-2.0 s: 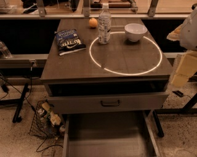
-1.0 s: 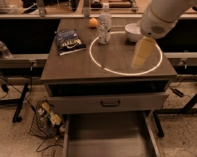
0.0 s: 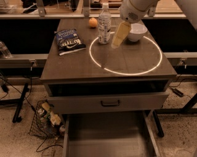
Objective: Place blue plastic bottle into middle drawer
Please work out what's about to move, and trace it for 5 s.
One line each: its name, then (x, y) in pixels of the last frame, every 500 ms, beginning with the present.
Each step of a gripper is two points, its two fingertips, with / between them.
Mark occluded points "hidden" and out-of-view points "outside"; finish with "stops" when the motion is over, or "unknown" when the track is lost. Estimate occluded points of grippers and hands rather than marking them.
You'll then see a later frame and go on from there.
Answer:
clear plastic water bottle: (105, 25) (105, 25) (105, 25) (105, 25) (105, 25) (104, 26) (104, 28) (104, 31) (111, 33) (115, 35) (122, 41)
robot gripper with yellow fingers: (114, 47)/(119, 10) (109, 47)/(117, 13) (104, 44)/(113, 14) (100, 40)/(109, 15) (96, 34)/(104, 17) (94, 30)/(101, 19) (95, 30)/(100, 22) (96, 33)/(101, 24) (102, 34)/(107, 24) (105, 37)/(111, 26) (112, 44)/(118, 31)

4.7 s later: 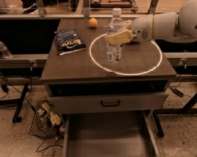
clear plastic water bottle: (115, 37) (125, 44) (144, 58) (160, 73) (163, 84) (161, 99) (150, 121) (142, 128) (137, 131) (129, 132) (122, 133)
robot gripper with yellow fingers: (105, 38)/(111, 28) (115, 46)/(121, 33) (133, 63)/(141, 46) (150, 80)/(157, 61) (154, 91)/(159, 71) (153, 106)/(156, 86) (144, 128)/(144, 109) (136, 135)/(137, 118) (131, 137)/(132, 121) (123, 137)/(126, 122) (116, 137)/(119, 124)

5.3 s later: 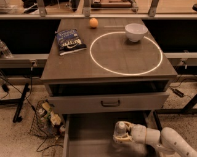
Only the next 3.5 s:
robot gripper with yellow fingers: (114, 137)/(116, 124) (112, 137)/(115, 124) (112, 136)/(115, 124) (121, 139)/(127, 120) (129, 142)/(139, 116) (141, 140)/(152, 115) (160, 129)/(166, 118) (161, 128)/(166, 120)

